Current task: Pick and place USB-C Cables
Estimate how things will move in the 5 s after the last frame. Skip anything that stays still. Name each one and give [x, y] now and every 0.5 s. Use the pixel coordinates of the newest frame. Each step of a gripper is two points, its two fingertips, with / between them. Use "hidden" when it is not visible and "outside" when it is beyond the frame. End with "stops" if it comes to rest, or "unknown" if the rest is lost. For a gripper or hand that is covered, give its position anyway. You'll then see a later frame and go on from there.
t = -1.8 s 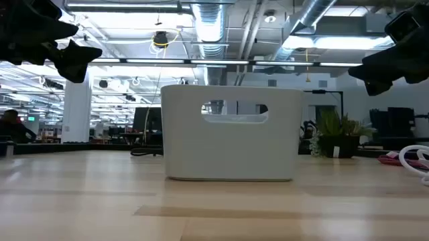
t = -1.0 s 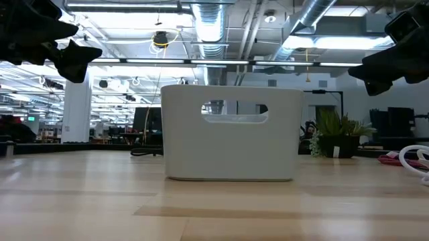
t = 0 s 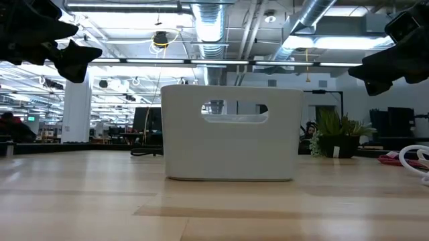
robot's left gripper: [99, 53]/[77, 35] [99, 56]/[79, 32] [105, 59]/[90, 38] [107, 45]/[93, 18] [107, 44]/[94, 17] [109, 32]/[99, 3] [115, 18]/outside [115, 32]/[115, 7] [114, 40]/[114, 16] [113, 44]/[113, 20] [113, 45]/[114, 22]
robot's right gripper: [363, 68]/[349, 78] [363, 70]/[348, 77] [359, 53]/[346, 66] [344, 28]/[337, 47] [341, 35]/[336, 52] [335, 33]/[334, 49] [330, 19]/[332, 29] [384, 75]/[392, 77] [398, 113]/[418, 106] [394, 154]/[418, 152] [395, 167]/[415, 166]

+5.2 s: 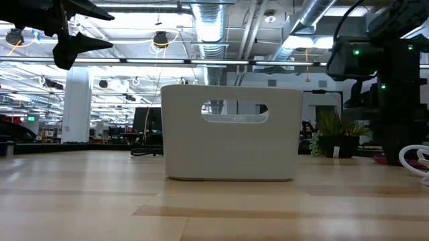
red coiled cable: [400, 160] [398, 159] [356, 143] [302, 106] [265, 47] [251, 25] [224, 13] [203, 9] [190, 5] stops
robot's left gripper: [113, 45]/[114, 22] [113, 46]/[114, 23] [112, 47]/[114, 24] [113, 43]/[113, 20] [131, 10]/outside outside outside [192, 5]/outside outside outside outside
robot's right gripper: [399, 168]/[410, 167] [397, 167]/[398, 167] [337, 137]/[338, 137] [281, 92]/[282, 92] [256, 33]/[256, 34] [242, 1]/[242, 3] outside outside outside stops

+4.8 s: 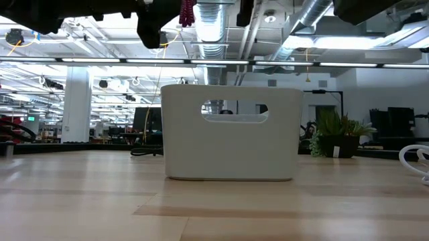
red coiled cable: [188, 5] [189, 6] [195, 10] [196, 20] [196, 28] [197, 39] [198, 57] [202, 76] [216, 97] [220, 103] [222, 105]
robot's left gripper: outside outside outside [195, 9]/[195, 8] [197, 28]/[197, 28] [202, 19]/[202, 18] [190, 26]/[190, 26] [202, 83]/[202, 84] [219, 103]/[218, 103] [218, 108]/[218, 108] [217, 126]/[216, 126]

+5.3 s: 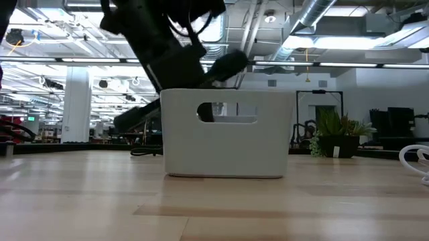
white plastic bin: [226, 133] [213, 130] [208, 123] [213, 130] [214, 133] stops
robot's left gripper: [213, 147]/[213, 148] [204, 153]/[202, 154] [205, 151]/[199, 154] [225, 132]/[217, 137] [227, 102]/[209, 113] outside outside [121, 28]/[115, 12] [121, 27]/[115, 10] [122, 29]/[116, 12] [123, 30]/[117, 14]
robot's right gripper: outside outside outside outside outside outside [353, 32]/[358, 54] outside outside outside outside

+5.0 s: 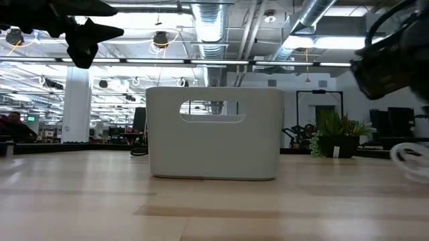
white coiled cable: [418, 163] [404, 165] [405, 165] [388, 139] [346, 74] [312, 21] hidden hidden [260, 17] [223, 26] [219, 13]
robot's left gripper: [123, 30]/[117, 14] [122, 30]/[117, 13] [122, 30]/[116, 13] [122, 30]/[117, 14] [123, 31]/[118, 14] [125, 16]/outside [126, 12]/outside [125, 11]/outside [127, 8]/outside [148, 10]/outside [201, 4]/outside
robot's right gripper: outside outside outside outside [361, 135]/[361, 135] [303, 23]/[303, 23] [271, 0]/[271, 0] outside [269, 19]/[269, 19] [219, 18]/[219, 18] outside

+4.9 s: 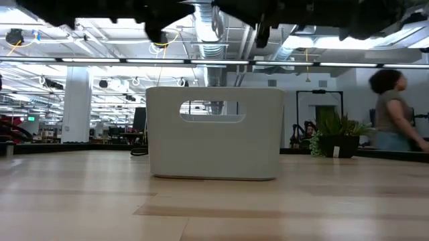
white coiled cable: [218, 13] [224, 9] [224, 9] [224, 9] [224, 9] [224, 10] [223, 11] [222, 12] [216, 9] [193, 15] [190, 51]
robot's left gripper: [194, 8]/outside [219, 3]/outside outside outside outside outside outside outside outside outside [196, 29]/[198, 26]
robot's right gripper: [217, 5]/[217, 5] outside outside outside outside outside outside/[223, 2] outside/[223, 8] outside/[230, 12] outside [307, 4]/[308, 19]

